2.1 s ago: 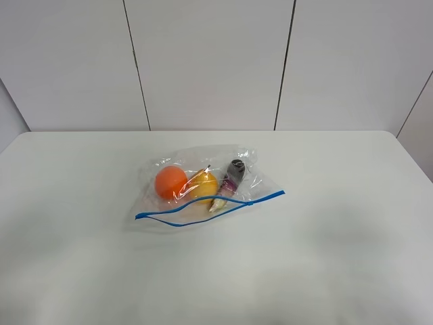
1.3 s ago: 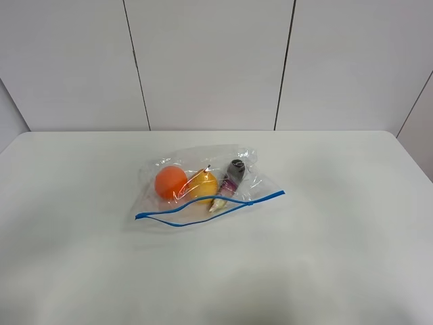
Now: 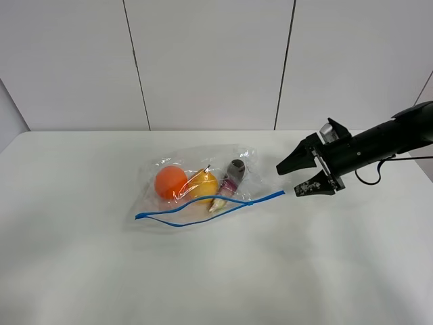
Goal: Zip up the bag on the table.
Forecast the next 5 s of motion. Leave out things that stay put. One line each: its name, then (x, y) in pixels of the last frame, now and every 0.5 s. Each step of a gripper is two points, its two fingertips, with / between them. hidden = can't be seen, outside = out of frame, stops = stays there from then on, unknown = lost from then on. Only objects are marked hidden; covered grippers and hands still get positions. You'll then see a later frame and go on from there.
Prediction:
clear zip bag with blue zipper: (205, 186) (205, 186) (205, 186) (205, 186) (205, 186) (205, 186) (205, 186) (205, 186) (205, 187) (205, 183) (204, 175)
yellow pear: (203, 186) (203, 186) (203, 186) (203, 186) (203, 186) (203, 186) (203, 186) (203, 186) (204, 186) (205, 182) (206, 176)
purple eggplant: (229, 183) (229, 183) (229, 183) (229, 183) (229, 183) (229, 183) (229, 183) (229, 183) (230, 183) (230, 179) (230, 170)
right gripper: (277, 171)/(295, 192) (272, 178)/(289, 199) (258, 184)/(277, 201) (254, 187)/(271, 203) (254, 189)/(267, 203) (257, 193)/(268, 204) (258, 195)/(269, 205) (260, 197)/(267, 204) (261, 199)/(265, 203) (259, 191)/(262, 194) (254, 174)/(257, 178)

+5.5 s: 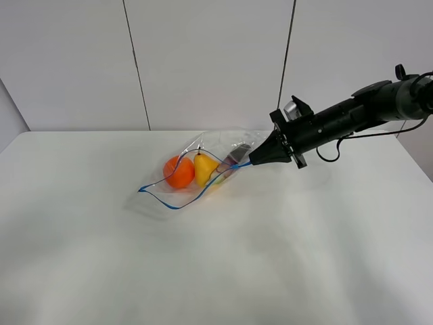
clear zip bag with blue zipper: (203, 167) (203, 167) (203, 167) (203, 167) (203, 167) (203, 167) (203, 167) (203, 167) (208, 157) (216, 145) (222, 142)
orange: (179, 172) (179, 172) (179, 172) (179, 172) (179, 172) (179, 172) (179, 172) (179, 172) (180, 171) hidden (197, 149)
yellow pear: (206, 170) (206, 170) (206, 170) (206, 170) (206, 170) hidden hidden hidden hidden (219, 151) (224, 147)
purple eggplant: (231, 162) (231, 162) (231, 162) hidden hidden hidden hidden hidden hidden (242, 140) (247, 141)
left gripper: outside outside (176, 110)/(173, 123) (197, 121)/(200, 141) (238, 141)/(252, 175) (235, 155)/(248, 177) (234, 162)/(241, 172) (234, 165)/(237, 169) (227, 157)/(229, 160) (207, 143)/(209, 146) (181, 134)/(183, 137)
right gripper: (250, 158)/(252, 162) (249, 158)/(252, 162) (249, 158)/(252, 162) (249, 158)/(252, 162) (249, 158)/(252, 162) (249, 158)/(252, 162) (249, 158)/(252, 162) (249, 158)/(252, 162) (250, 148)/(253, 152) (258, 131)/(260, 135) (264, 124)/(266, 128)

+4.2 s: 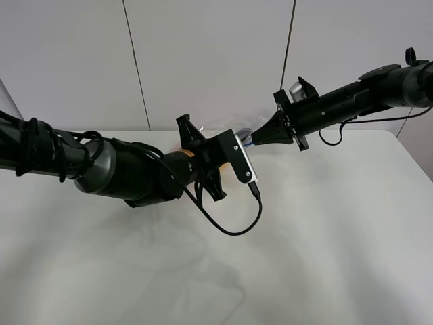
clear zip bag with blue zipper: (212, 149) (220, 142) (223, 143) stops
yellow pear: (215, 157) (223, 145) (224, 148) (227, 148) (229, 148) stops
purple eggplant: (237, 141) (247, 139) (246, 144) (249, 144) (251, 144) stops
left gripper: (219, 149)/(221, 152) (196, 137)/(198, 140) (166, 132)/(168, 135) (153, 130)/(155, 140) (139, 128)/(143, 146) (130, 118)/(129, 129) (126, 136)/(108, 146) (104, 151)/(75, 159) (80, 159)/(45, 165) outside outside
right gripper: (252, 137)/(254, 142) (263, 124)/(265, 129) (265, 123)/(267, 128) (267, 124)/(269, 129) (269, 124)/(271, 129) stops

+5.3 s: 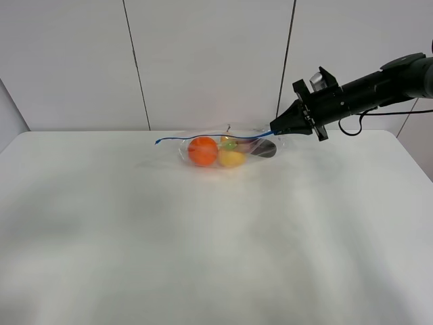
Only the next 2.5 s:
clear zip bag with blue zipper: (225, 146) (228, 149) (233, 166) (235, 183) stops
orange: (203, 151) (204, 153) (205, 165) (205, 175) stops
yellow pear: (231, 151) (232, 153) (234, 163) (235, 171) stops
purple eggplant: (253, 147) (253, 152) (254, 164) (257, 177) stops
right gripper: (270, 126)/(274, 133) (269, 128)/(286, 146) (307, 129)/(335, 136) (347, 133)/(385, 133) (387, 191)/(424, 192) (410, 272)/(432, 276)

